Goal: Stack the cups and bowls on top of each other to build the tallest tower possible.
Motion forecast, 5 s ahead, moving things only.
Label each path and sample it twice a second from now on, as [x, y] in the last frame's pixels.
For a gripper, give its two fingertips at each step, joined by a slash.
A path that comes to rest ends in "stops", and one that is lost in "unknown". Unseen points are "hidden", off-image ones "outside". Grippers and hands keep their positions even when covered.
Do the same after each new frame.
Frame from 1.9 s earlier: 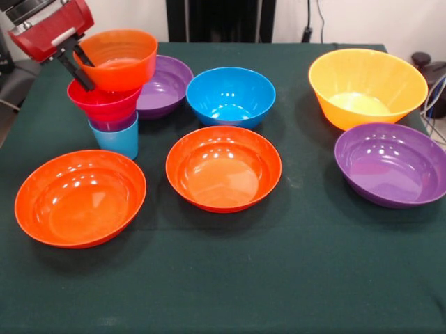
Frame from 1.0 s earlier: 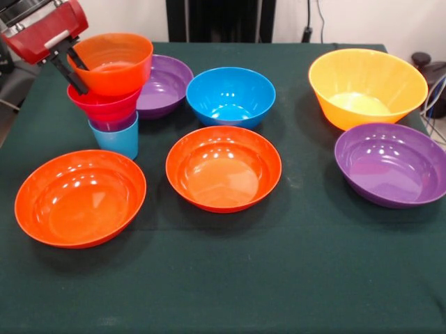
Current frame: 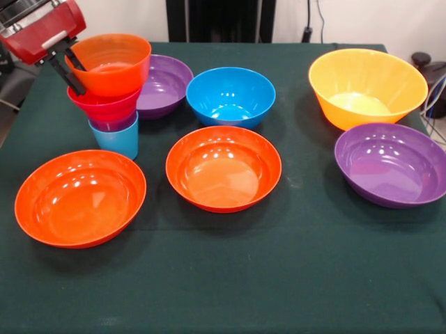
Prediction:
translucent orange bowl: [109, 65] [105, 64] [102, 63] [95, 62] [91, 60] [89, 60] [86, 60] [87, 62] [92, 65] [97, 63] [97, 63]
gripper: [90, 87]/[90, 87] [85, 86]/[85, 86] [84, 85]/[84, 85] [71, 81]/[71, 81] [71, 81]/[71, 81] [70, 80]/[70, 80] [65, 81]/[65, 81] [64, 83]/[64, 83] [71, 84]/[71, 84] [77, 82]/[77, 82] [76, 82]/[76, 82]

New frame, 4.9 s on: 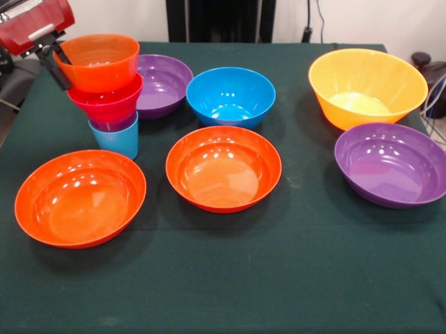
translucent orange bowl: [97, 63] [98, 63] [100, 64] [102, 64] [107, 65] [114, 66] [116, 67] [117, 67] [116, 67] [114, 68] [111, 68]
gripper: [76, 82]/[76, 82] [76, 82]/[76, 82] [79, 83]/[79, 83] [80, 83]/[80, 83] [87, 85]/[87, 85] [96, 86]/[96, 86] [96, 87]/[96, 87] [97, 87]/[97, 87] [96, 88]/[96, 88] [94, 88]/[94, 88] [92, 88]/[92, 88]

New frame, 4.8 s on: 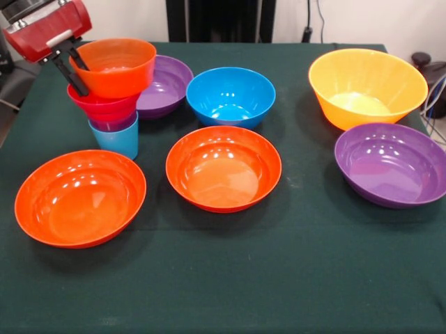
translucent orange bowl: [113, 68] [108, 67] [104, 67] [102, 68] [100, 68] [92, 68] [90, 67] [93, 66] [99, 68] [105, 71] [105, 71]
gripper: [93, 88]/[93, 88] [85, 87]/[85, 87] [82, 86]/[82, 86] [82, 88]/[82, 88] [77, 88]/[77, 88] [81, 86]/[74, 90] [92, 79]/[69, 95] [95, 77]/[72, 93] [98, 64]/[75, 79] [88, 46]/[62, 60] [81, 34]/[53, 48]

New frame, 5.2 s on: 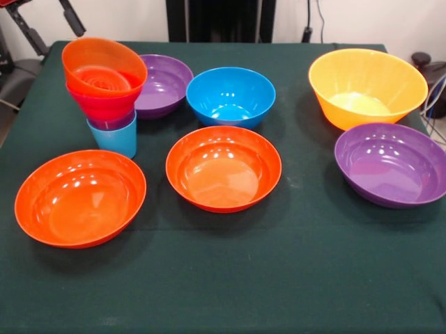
gripper: [81, 35]/[54, 49] [80, 9]/[52, 24] outside outside outside outside [111, 15]/[78, 20] [116, 33]/[84, 35] [104, 3]/[70, 2] outside outside

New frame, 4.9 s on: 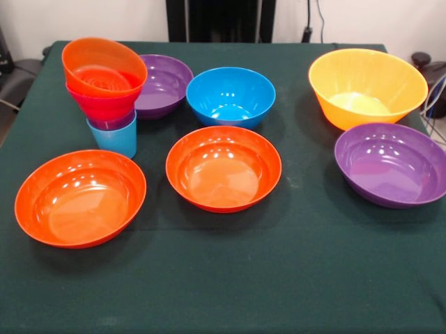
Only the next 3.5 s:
gripper: outside outside outside outside outside [211, 0]/outside [216, 14]/[193, 14] [219, 28]/[198, 28]

